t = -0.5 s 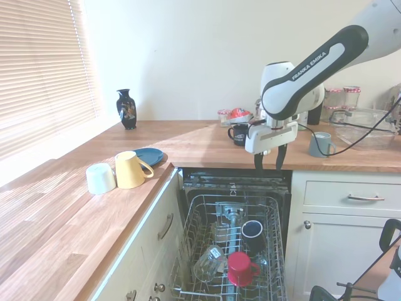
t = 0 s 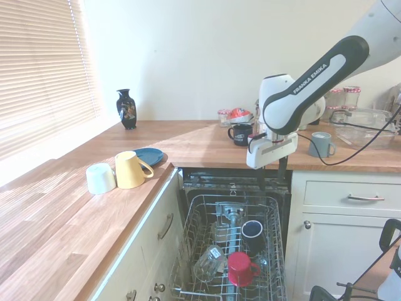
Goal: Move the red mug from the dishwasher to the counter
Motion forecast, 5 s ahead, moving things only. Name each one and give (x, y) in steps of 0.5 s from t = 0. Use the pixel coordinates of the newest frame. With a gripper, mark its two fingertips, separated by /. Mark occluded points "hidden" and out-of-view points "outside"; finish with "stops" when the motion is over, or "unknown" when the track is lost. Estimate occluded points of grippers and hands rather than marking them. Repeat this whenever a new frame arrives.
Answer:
red mug: (241, 269) (241, 269) (241, 269) (240, 269) (239, 269) (237, 269) (236, 268) (235, 262) (229, 232) (222, 202) (219, 174)
robot gripper: (262, 189)/(280, 182) (257, 230)/(270, 217) (252, 271)/(261, 252) (249, 274)/(257, 255) (247, 278)/(253, 259) (244, 281)/(250, 262) (242, 281)/(247, 262) (244, 274)/(246, 259) (238, 244)/(241, 230) (233, 214)/(236, 201) (230, 186)/(235, 174)

